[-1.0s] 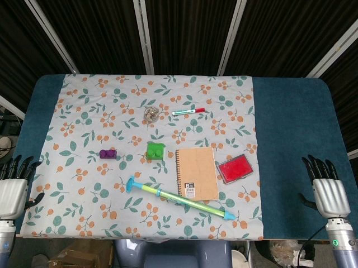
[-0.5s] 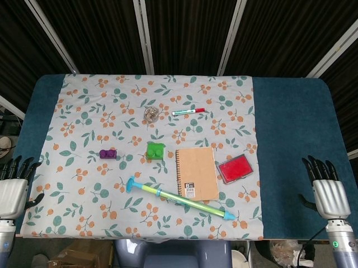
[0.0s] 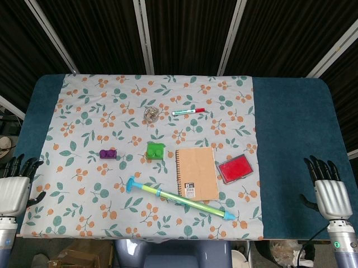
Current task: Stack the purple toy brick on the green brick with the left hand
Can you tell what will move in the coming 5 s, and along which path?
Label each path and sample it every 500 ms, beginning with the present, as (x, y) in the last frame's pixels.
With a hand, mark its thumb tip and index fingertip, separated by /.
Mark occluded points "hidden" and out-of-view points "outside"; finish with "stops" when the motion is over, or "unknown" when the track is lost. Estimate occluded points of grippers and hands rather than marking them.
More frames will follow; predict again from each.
left robot hand: (45, 192)/(43, 162) (67, 156)/(67, 138) (86, 152)/(86, 136) (98, 154)/(100, 138) (103, 158)/(105, 140) (107, 161)/(110, 143) (107, 161)/(110, 145) (108, 160)/(112, 147) stops

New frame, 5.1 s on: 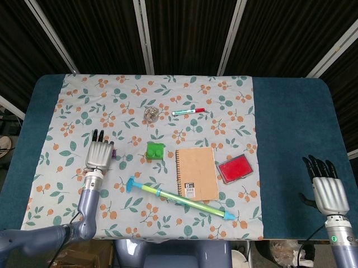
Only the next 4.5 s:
purple toy brick: (108, 152) (121, 140) hidden hidden hidden hidden hidden hidden hidden hidden
left robot hand: (109, 157)/(112, 146) (123, 145)/(126, 132) (137, 149)/(141, 137) (149, 151)/(153, 140) (156, 154)/(159, 143) (158, 155)/(162, 144) (159, 155)/(163, 145) (158, 156)/(162, 146) (159, 157)/(163, 147) (160, 157)/(167, 133)

